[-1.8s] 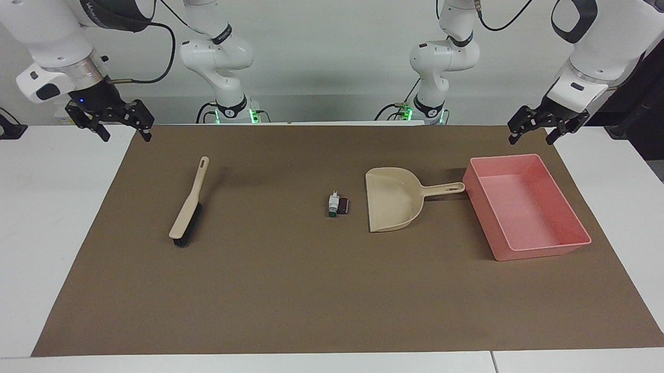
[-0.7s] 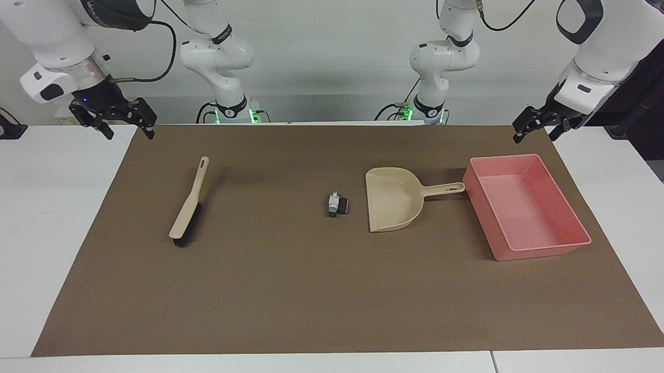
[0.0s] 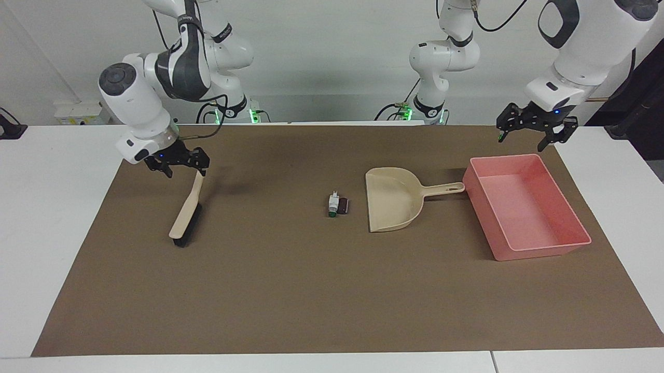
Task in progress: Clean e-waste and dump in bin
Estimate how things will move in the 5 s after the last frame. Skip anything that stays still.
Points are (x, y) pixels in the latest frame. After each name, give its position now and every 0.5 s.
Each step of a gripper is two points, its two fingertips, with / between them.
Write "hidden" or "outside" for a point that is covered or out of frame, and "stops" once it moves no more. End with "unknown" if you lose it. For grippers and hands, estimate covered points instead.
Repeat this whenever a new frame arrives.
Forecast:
beige hand brush: (189, 206) (189, 206) (189, 206) (189, 206) (189, 206) (189, 206) (189, 206) (192, 206) (197, 205) (229, 200) (263, 198)
robot's left gripper: (503, 139)/(540, 147) (456, 154)/(481, 175) (439, 171)/(454, 193) (432, 181)/(443, 202) (433, 184)/(443, 204) (435, 188)/(442, 202) (437, 191)/(441, 199) (448, 184)/(452, 193) (434, 186)/(436, 195) stops
robot's right gripper: (172, 176)/(203, 175) (185, 184)/(212, 183) (184, 183)/(209, 183) (187, 183)/(208, 183) (189, 183)/(207, 183) (190, 184)/(207, 183) (192, 184)/(205, 184) (195, 184)/(203, 184) (198, 183)/(206, 182) (221, 174)/(229, 173) (254, 170)/(263, 170)

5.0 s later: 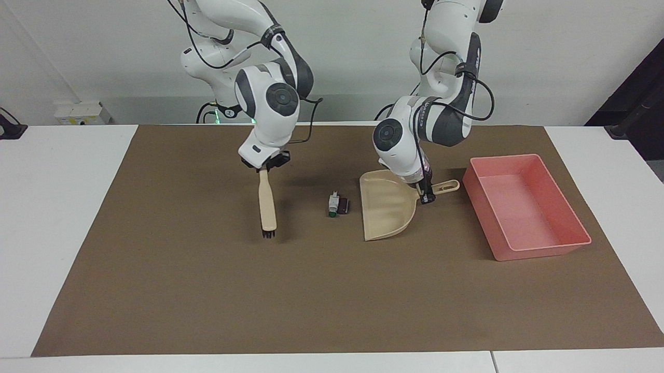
beige hand brush: (266, 198) (286, 210) (295, 207) (308, 203) (314, 200) (322, 197) (330, 194) (340, 191) (348, 189) (353, 190) (358, 189)
white and green push-button switch: (333, 204) (333, 204) (333, 204) (333, 204) (333, 204) (334, 204) (339, 203) (348, 202) (356, 203) (362, 204) (370, 205)
small dark electronic component: (343, 206) (343, 206) (343, 206) (343, 206) (344, 206) (344, 206) (351, 207) (359, 208) (364, 209) (374, 211) (385, 212)
robot's right gripper: (258, 171)/(266, 171) (283, 184)/(291, 186) (291, 181)/(299, 182) (305, 180)/(312, 181) (312, 177)/(319, 178) (317, 176)/(324, 177) (327, 173)/(334, 173) (336, 170)/(343, 171) (346, 171)/(354, 172) (354, 172)/(361, 172) (359, 171)/(366, 172)

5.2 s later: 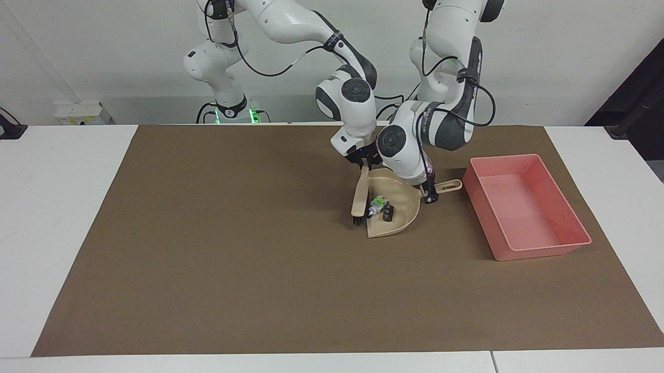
beige hand brush: (362, 188) (365, 185) (352, 183) (300, 186) (236, 196) (174, 203) (182, 203) (182, 202) (188, 201) stops
beige dustpan: (397, 200) (397, 200) (401, 202) (411, 201) (433, 194) (472, 189) (526, 178) (575, 169) (580, 165) (573, 159) (503, 170)
white and green push-button switch: (377, 206) (377, 207) (379, 211) (389, 210) (409, 203) (447, 198) (504, 188) (543, 180) hidden hidden hidden
small dark electronic component: (388, 212) (386, 214) (392, 217) (400, 215) (419, 208) (459, 204) (517, 192) (557, 183) (537, 187) (496, 199) hidden
robot's left gripper: (434, 188)/(436, 197) (434, 188)/(437, 197) (436, 191)/(439, 200) (449, 187)/(452, 196) (469, 180)/(472, 189) (514, 174)/(519, 184) (573, 159)/(580, 167) (626, 143)/(633, 152) (636, 144)/(642, 154) (632, 133)/(638, 143) (548, 151)/(552, 161)
robot's right gripper: (363, 169)/(371, 170) (368, 167)/(375, 168) (357, 162)/(364, 162) (299, 159)/(307, 159) (231, 173)/(239, 172) (173, 180)/(181, 178) (179, 181)/(187, 180) (180, 179)/(188, 178) (184, 178)/(198, 178) (171, 177)/(200, 175) (151, 160)/(185, 159)

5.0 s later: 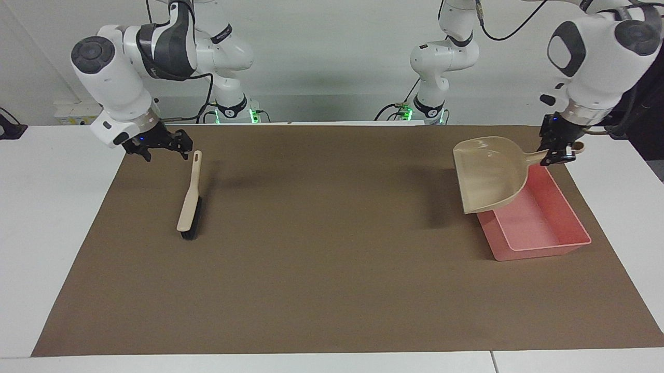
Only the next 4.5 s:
beige dustpan: (498, 171) (422, 190) (381, 202) (363, 206) stops
robot's left gripper: (542, 153)/(546, 163) (455, 172)/(457, 181) (414, 190)/(417, 198) (394, 195)/(396, 203) (404, 184)/(410, 202) (442, 159)/(470, 172) (482, 163)/(514, 162) (512, 141)/(547, 139) stops
robot's right gripper: (149, 158)/(184, 157) (123, 125)/(163, 125) (123, 140)/(162, 140) (121, 136)/(161, 135) (119, 132)/(159, 132) (117, 130)/(157, 130) stops

